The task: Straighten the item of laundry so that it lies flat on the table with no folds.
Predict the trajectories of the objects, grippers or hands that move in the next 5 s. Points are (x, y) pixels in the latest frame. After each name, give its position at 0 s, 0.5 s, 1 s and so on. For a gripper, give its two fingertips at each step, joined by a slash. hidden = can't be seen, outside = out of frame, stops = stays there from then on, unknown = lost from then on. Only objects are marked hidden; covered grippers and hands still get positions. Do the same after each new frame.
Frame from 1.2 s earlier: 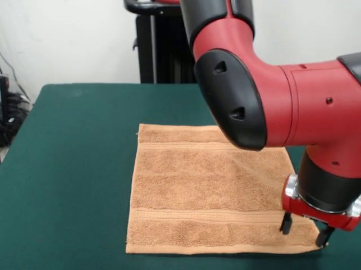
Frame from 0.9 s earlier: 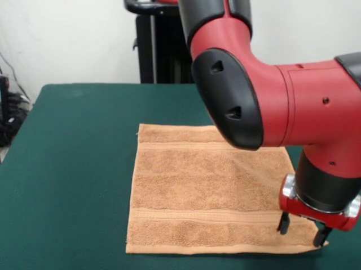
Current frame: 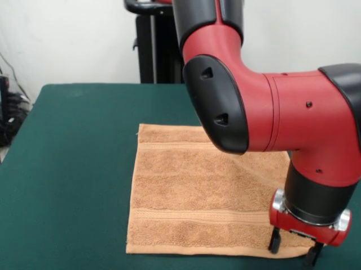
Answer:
gripper: outside/(282, 259) (309, 267)/(282, 255) (320, 255)/(291, 244) (330, 243)/(300, 233) (334, 235)/(304, 225) (317, 234)/(288, 223) (307, 232)/(278, 221) (302, 231)/(273, 220) (296, 231)/(267, 219) (290, 234)/(262, 222) (293, 237)/(264, 225)

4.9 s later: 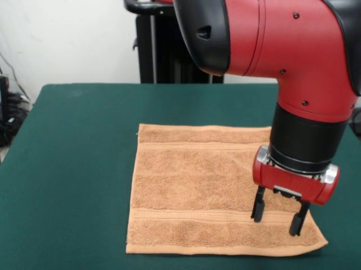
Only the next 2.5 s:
gripper: (291, 237)/(262, 225) (298, 236)/(269, 225) (299, 236)/(270, 224) (309, 238)/(277, 227) (316, 239)/(280, 228) (316, 237)/(279, 225)

